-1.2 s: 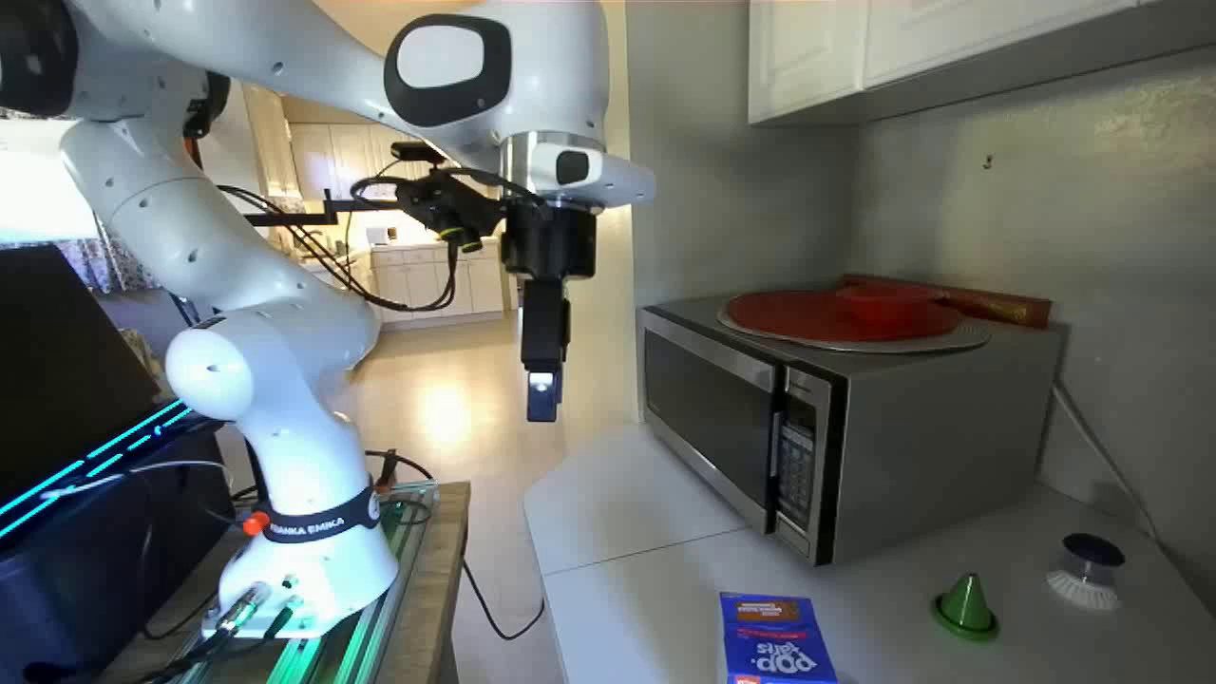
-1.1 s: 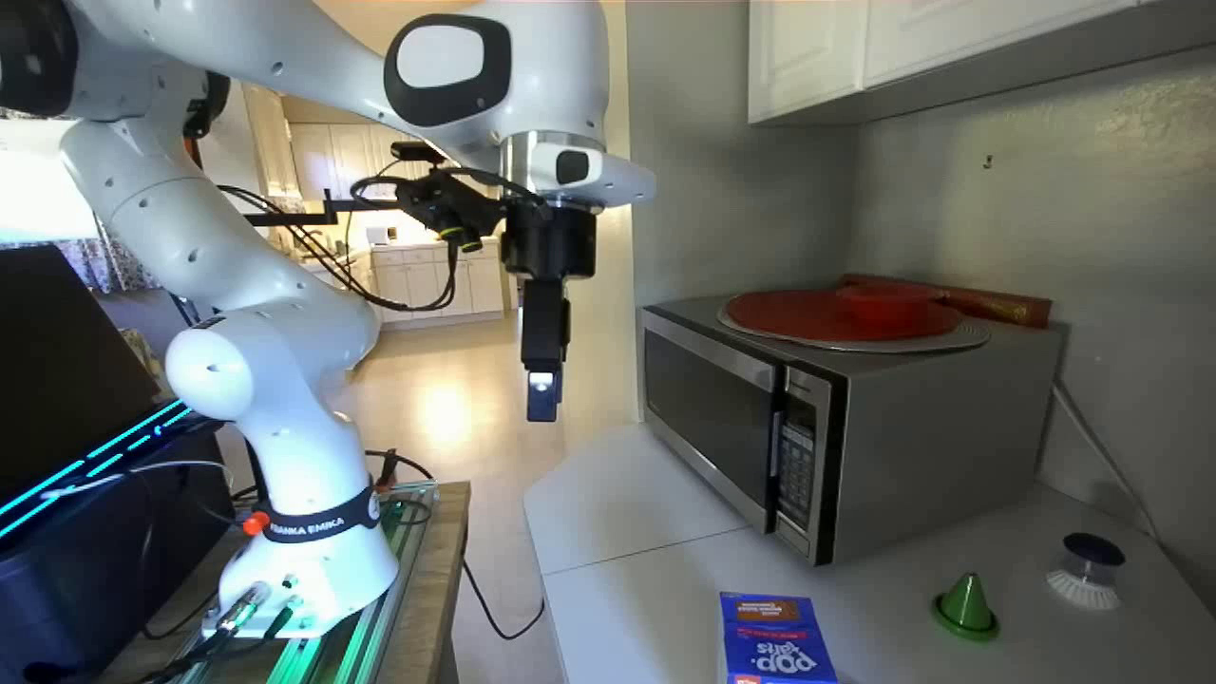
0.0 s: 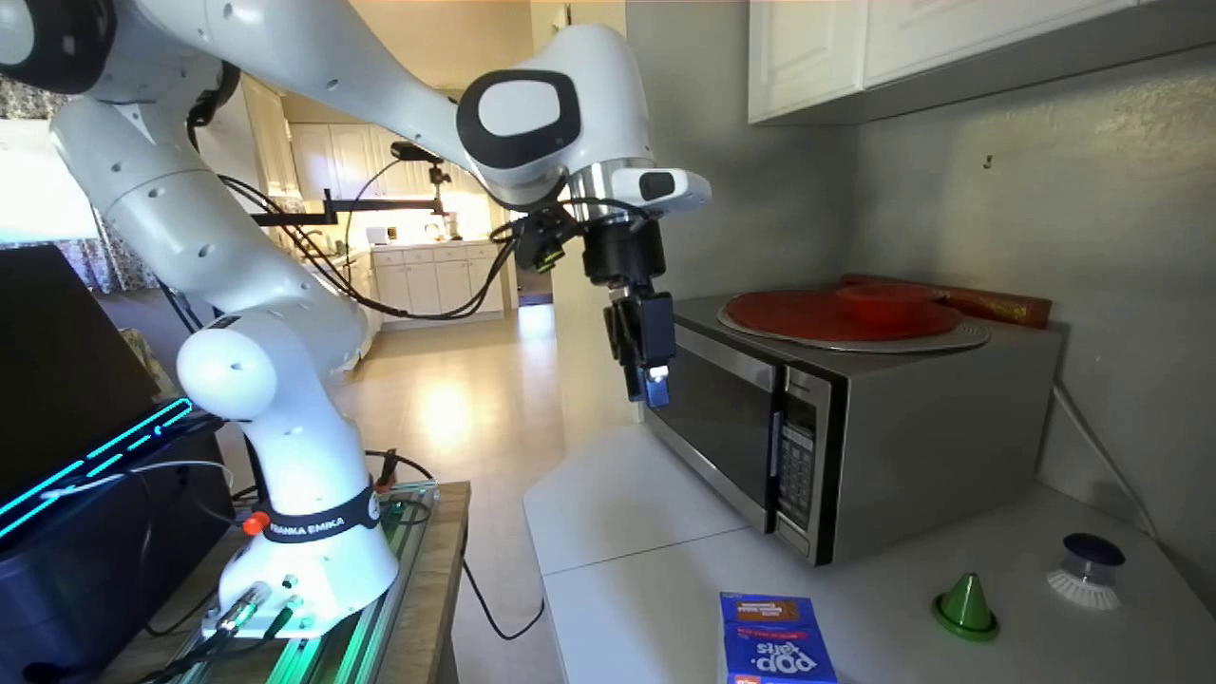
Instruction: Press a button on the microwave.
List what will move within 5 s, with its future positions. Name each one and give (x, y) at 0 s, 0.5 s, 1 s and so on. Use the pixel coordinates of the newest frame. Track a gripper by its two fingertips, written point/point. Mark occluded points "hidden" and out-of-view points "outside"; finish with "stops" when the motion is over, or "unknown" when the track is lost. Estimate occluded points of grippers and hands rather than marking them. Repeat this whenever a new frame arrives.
gripper: (662, 405)/(644, 400) (678, 426)/(674, 425) (708, 452)/(707, 452) (714, 449)/(714, 449) (739, 477)/(739, 477) (769, 502)/(768, 502) (789, 520)/(789, 520) stops

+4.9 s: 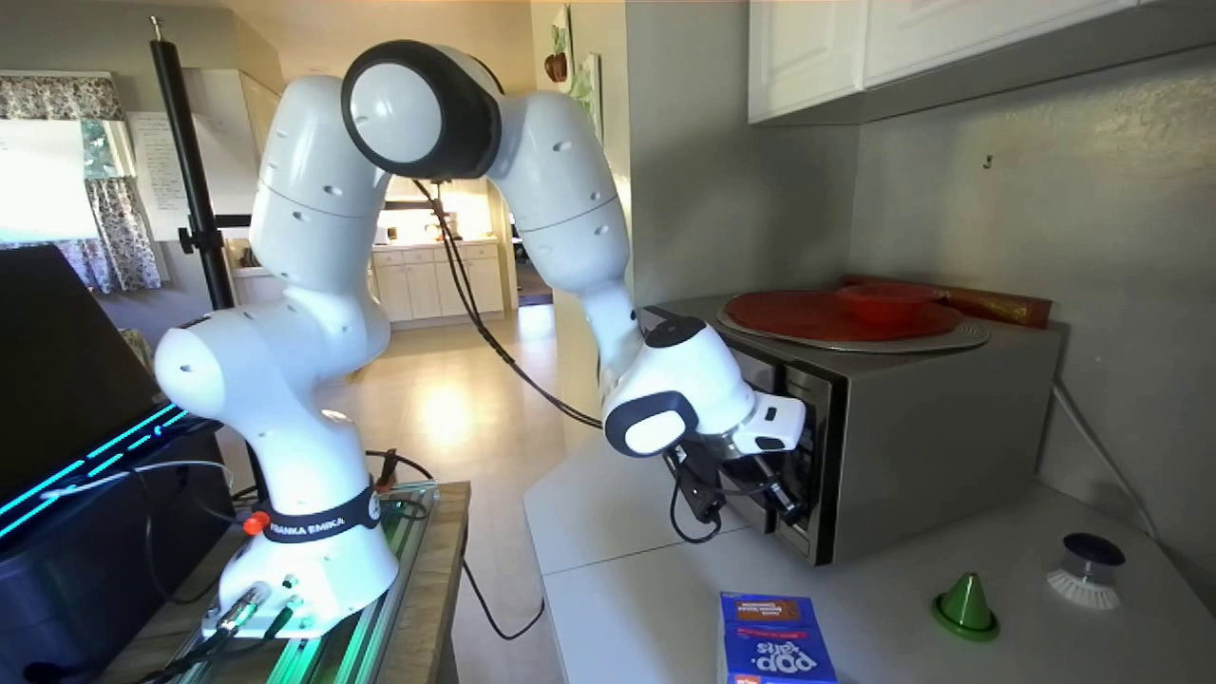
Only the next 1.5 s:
gripper: (793, 521)/(792, 521) (791, 541)/(790, 541) (740, 520)/(734, 515) (695, 480)/(674, 451)

